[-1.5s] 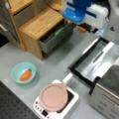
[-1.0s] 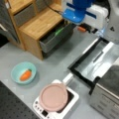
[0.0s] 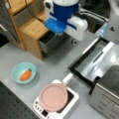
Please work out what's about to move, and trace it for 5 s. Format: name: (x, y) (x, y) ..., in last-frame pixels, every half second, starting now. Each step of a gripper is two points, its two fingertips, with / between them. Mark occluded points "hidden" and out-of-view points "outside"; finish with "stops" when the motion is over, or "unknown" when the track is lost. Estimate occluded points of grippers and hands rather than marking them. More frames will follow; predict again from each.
gripper: (59, 33)/(72, 42) (51, 34)/(64, 43) (42, 34)/(55, 42) (37, 37)/(51, 45) (35, 41)/(48, 49) (32, 46)/(44, 54) (30, 50)/(41, 58) (27, 53)/(38, 62) (23, 55)/(34, 64) (17, 59)/(28, 68) (15, 65)/(26, 73)

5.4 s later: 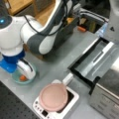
gripper: (15, 67)/(26, 76) (15, 68)/(26, 76) (15, 65)/(26, 74) (18, 65)/(28, 73) (20, 66)/(31, 73) (21, 67)/(31, 74) (20, 68)/(31, 76) (19, 71)/(30, 78) (19, 71)/(29, 79) (20, 72)/(30, 80) (23, 76)/(28, 80)

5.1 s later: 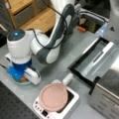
orange toy carrot: (26, 77) (25, 76) (25, 73) (27, 72) (32, 76) (37, 80) (45, 86) (51, 91) (53, 94) (54, 94) (54, 95)
gripper: (23, 76)/(28, 80) (23, 76)/(28, 79) (22, 72)/(27, 75) (23, 70)/(28, 73) (27, 71)/(32, 75) (36, 78)/(41, 83) (43, 83)/(48, 89) (49, 88)/(54, 93) (52, 90)/(57, 96) (52, 91)/(57, 97) (52, 92)/(57, 98)

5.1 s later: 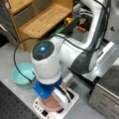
gripper: (52, 92)/(57, 98) (52, 92)/(57, 98) (49, 89)/(60, 101) (49, 88)/(60, 101) (48, 83)/(60, 96) (47, 77)/(58, 89) (46, 76)/(58, 88) (40, 74)/(54, 83) (31, 69)/(45, 77) (24, 67)/(38, 74) (19, 63)/(32, 70)

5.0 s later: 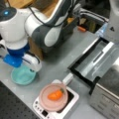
gripper: (19, 63)/(32, 70) (13, 61)/(25, 68) (13, 62)/(24, 69) (13, 64)/(23, 71) (12, 64)/(23, 71) (13, 66)/(24, 73) (15, 71)/(26, 77) (15, 71)/(26, 78) (15, 71)/(25, 78) (18, 73)/(22, 76) (19, 74)/(21, 74)

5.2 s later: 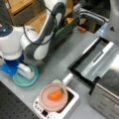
teal bowl: (26, 75) (27, 76) (30, 78) (30, 78) (31, 77) (30, 75) (31, 75) (32, 71) (43, 73) (55, 74) (62, 75)
gripper: (19, 74)/(21, 74) (20, 74)/(21, 75) (23, 76)/(24, 76) (24, 75)/(25, 76) (25, 73)/(25, 74) (25, 72)/(26, 73) (26, 73)/(27, 73) (27, 70)/(27, 70) (31, 70)/(31, 70) (44, 73)/(44, 73) (62, 73)/(62, 73)

